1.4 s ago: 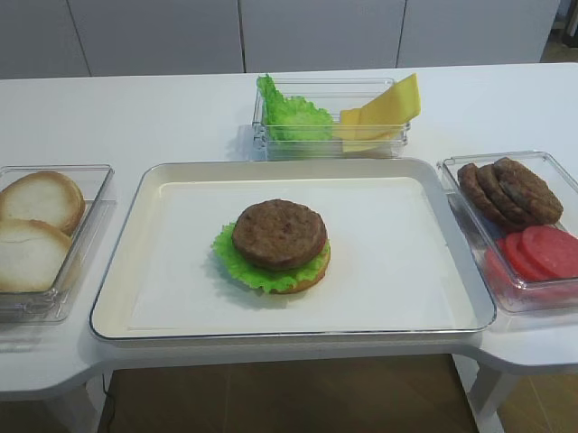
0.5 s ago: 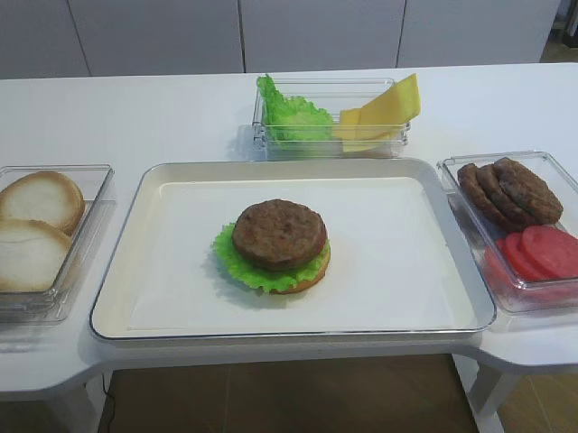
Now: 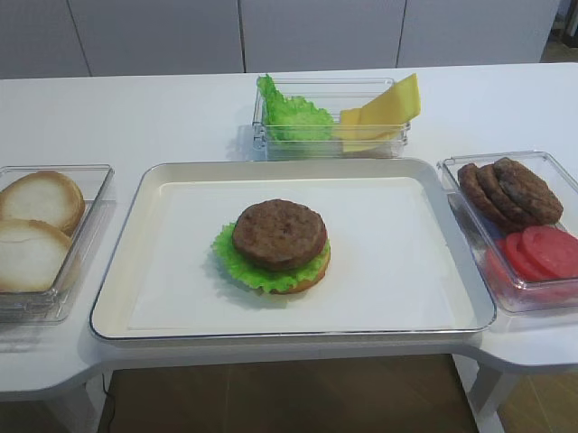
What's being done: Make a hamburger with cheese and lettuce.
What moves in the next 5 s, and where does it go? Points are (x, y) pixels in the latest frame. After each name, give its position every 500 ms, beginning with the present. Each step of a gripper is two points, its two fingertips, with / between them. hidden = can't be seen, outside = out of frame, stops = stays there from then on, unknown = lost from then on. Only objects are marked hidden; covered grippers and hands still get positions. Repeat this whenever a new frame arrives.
yellow cheese slice: (388, 111) (388, 111) (388, 111) (388, 111) (388, 111) (388, 111) (390, 104) (403, 61) (416, 19) (419, 34) (415, 88)
robot's right gripper: outside outside outside (448, 67)/(482, 79) (403, 73)/(431, 82) (398, 97)/(418, 103) (402, 96)/(404, 97) (406, 62)/(408, 63) outside outside (416, 54)/(418, 57)

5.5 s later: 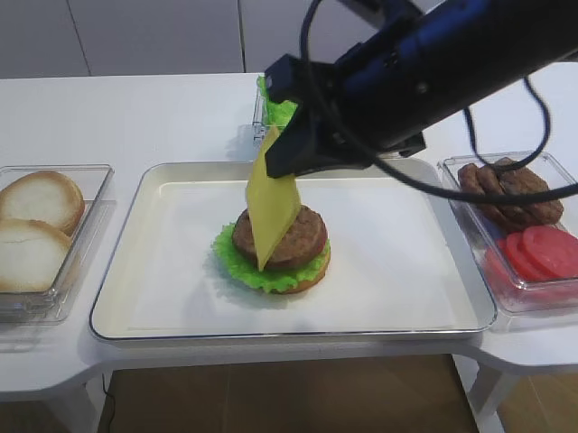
yellow cheese slice: (272, 198) (245, 217) (254, 209) (257, 213) (257, 226) (272, 231) (278, 230) stops
robot's right gripper: (268, 167)/(272, 168) (240, 191)/(243, 192) (249, 172)/(252, 173) (260, 182)/(263, 182) (273, 209)/(276, 209) (294, 213)/(297, 213) (299, 217)/(302, 217) (295, 208)/(298, 208) (290, 208)/(302, 208) (280, 189)/(323, 191) (405, 178)/(451, 168)

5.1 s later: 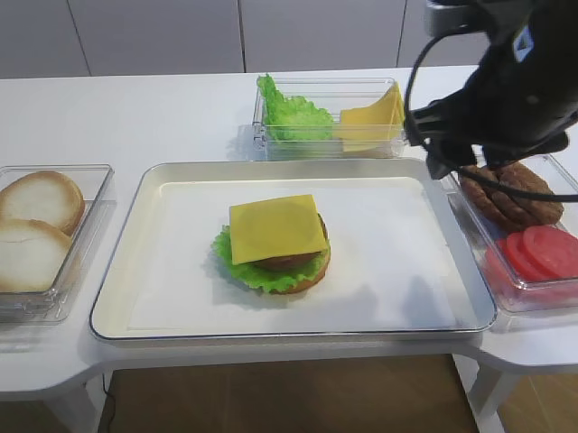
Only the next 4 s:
robot's right gripper: (435, 169)/(483, 160) (566, 176)/outside outside outside outside outside outside stops

